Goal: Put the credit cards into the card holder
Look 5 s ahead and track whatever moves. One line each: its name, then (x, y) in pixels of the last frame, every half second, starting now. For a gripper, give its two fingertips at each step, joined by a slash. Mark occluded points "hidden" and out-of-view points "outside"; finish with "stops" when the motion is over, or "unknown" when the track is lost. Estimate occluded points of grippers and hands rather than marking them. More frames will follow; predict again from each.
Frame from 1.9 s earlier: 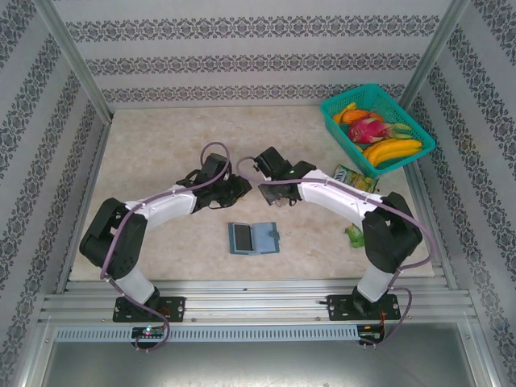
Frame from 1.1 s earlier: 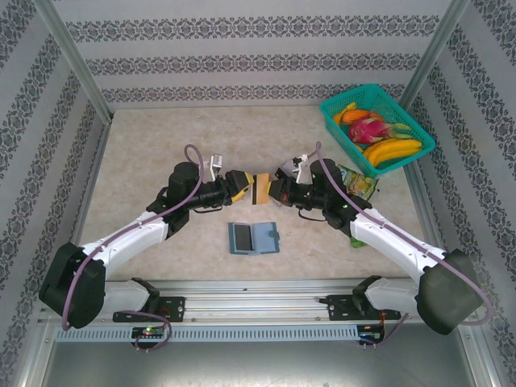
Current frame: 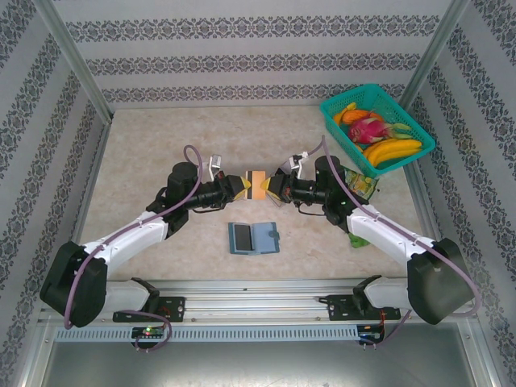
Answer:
orange credit card with black stripe: (256, 185) (249, 206) (245, 224) (244, 237) (249, 236) (250, 237) (252, 237) (254, 236) (256, 237) stops
robot's left gripper: (249, 185)/(249, 184) (235, 197)/(236, 197) (244, 229)/(245, 229) (242, 235)/(243, 235) (246, 235)/(247, 235) (247, 236)/(247, 236) (250, 234)/(250, 234) (250, 237)/(251, 237) (248, 240)/(253, 238) stops
robot's right gripper: (263, 186)/(263, 186) (267, 202)/(271, 204) (262, 233)/(262, 233) (267, 238)/(268, 238) (271, 236)/(272, 237) (271, 236)/(273, 236) (270, 236)/(273, 236) (271, 235)/(274, 236) stops

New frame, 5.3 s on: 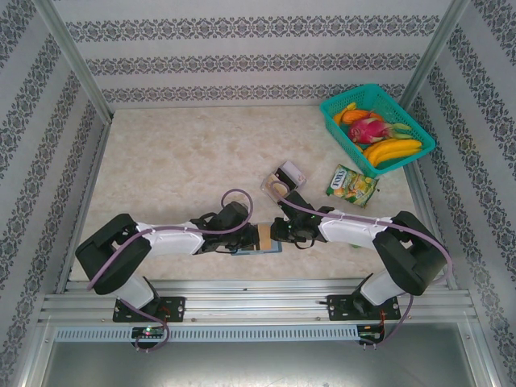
robot's left gripper: (253, 239)/(257, 238) (259, 239)/(263, 238) (253, 237)/(259, 235) (240, 239)/(246, 238) (229, 240)/(238, 237) stops
robot's right gripper: (274, 235)/(278, 235) (274, 235)/(278, 235) (278, 234)/(283, 235) (268, 230)/(268, 230) (253, 235)/(253, 235) (255, 228)/(256, 228) (257, 236)/(259, 236) (261, 233)/(264, 233) (273, 228)/(281, 228) (272, 233)/(280, 233) (267, 232)/(275, 233)

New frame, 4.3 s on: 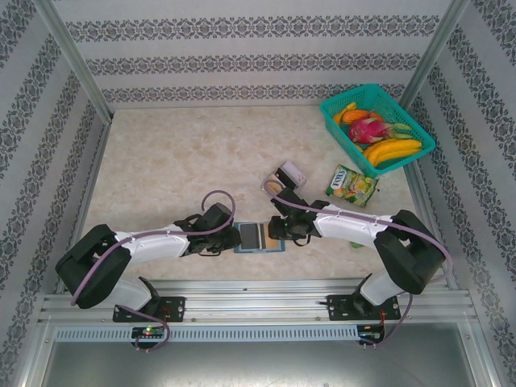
orange credit card with black stripe: (270, 236) (267, 235) (264, 233) (261, 232) (256, 232) (252, 234) stops
robot's left gripper: (231, 242)/(238, 240) (232, 241)/(239, 240) (233, 240)/(239, 239) (233, 240)/(240, 238) (233, 239)/(239, 237) (216, 232)/(223, 229) (219, 232)/(226, 230) (230, 204)/(242, 198) (252, 189)/(264, 180) (259, 189)/(269, 180) (259, 190)/(269, 182)
robot's right gripper: (273, 233)/(281, 233) (269, 233)/(278, 234) (266, 228)/(273, 229) (257, 226)/(264, 228) (250, 230)/(257, 232) (245, 232)/(253, 235) (254, 225)/(256, 226) (272, 182)/(281, 183) (288, 176)/(299, 173) (285, 177)/(298, 172) (284, 181)/(295, 176)

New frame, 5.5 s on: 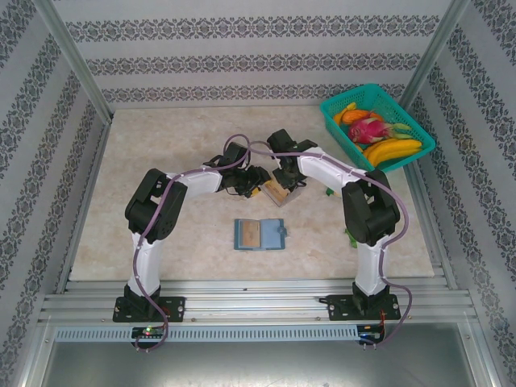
black credit card: hidden hidden hidden (283, 178) (283, 177) (283, 177) (273, 187) (268, 184) (262, 192) (256, 201) (255, 217)
robot's left gripper: (260, 190)/(268, 182) (260, 189)/(268, 182) (260, 189)/(268, 182) (260, 189)/(268, 182) (259, 189)/(268, 182) (252, 182)/(263, 174) (256, 193)/(263, 184) (263, 181)/(265, 177) (263, 179)/(263, 178) (252, 195)/(252, 194) (245, 224)/(245, 224)
robot's right gripper: (287, 181)/(295, 177) (289, 179)/(295, 175) (290, 178)/(292, 176) (290, 175)/(291, 174) (288, 169)/(288, 169) (291, 177)/(291, 177) (281, 189)/(281, 189) (277, 187)/(277, 187) (277, 188)/(277, 188) (276, 200)/(279, 202) (267, 229)/(269, 230)

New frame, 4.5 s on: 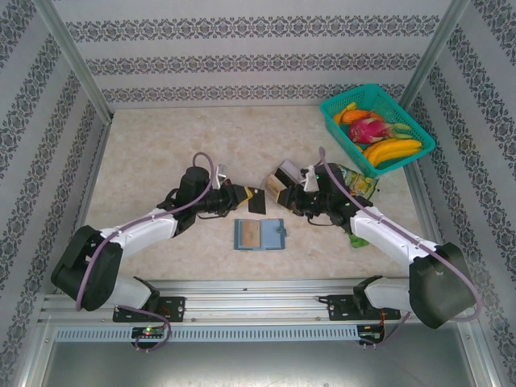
black credit card: (256, 201) (255, 217) (253, 233) (255, 231) (256, 230) stops
robot's left gripper: (251, 196)/(252, 195) (245, 224)/(246, 224) (249, 228)/(250, 227) (252, 226)/(252, 225) (252, 224)/(253, 224) (253, 228)/(253, 228) stops
robot's right gripper: (276, 200)/(279, 202) (267, 229)/(269, 230) (273, 232)/(275, 232) stops

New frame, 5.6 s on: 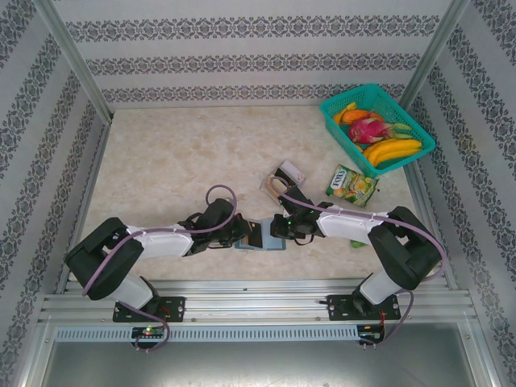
orange credit card with black stripe: (251, 234) (255, 233) (255, 233) (258, 232) stops
black credit card: (255, 235) (254, 234) (259, 233) (262, 232) (261, 229) (263, 231) (264, 231) stops
blue card holder: (260, 235) (264, 234) (265, 234) (267, 233) (268, 233) stops
robot's left gripper: (249, 230)/(250, 229) (250, 228)/(250, 228) (255, 227)/(255, 226) (258, 227)/(258, 227) (257, 222)/(257, 221) (257, 225)/(258, 225) (260, 226)/(260, 225) stops
robot's right gripper: (274, 232)/(277, 232) (278, 232)/(282, 233) (279, 232)/(283, 233) (279, 232)/(283, 233) (282, 230)/(287, 230) (284, 233)/(288, 233) (284, 232)/(288, 233) (286, 230)/(290, 231) stops

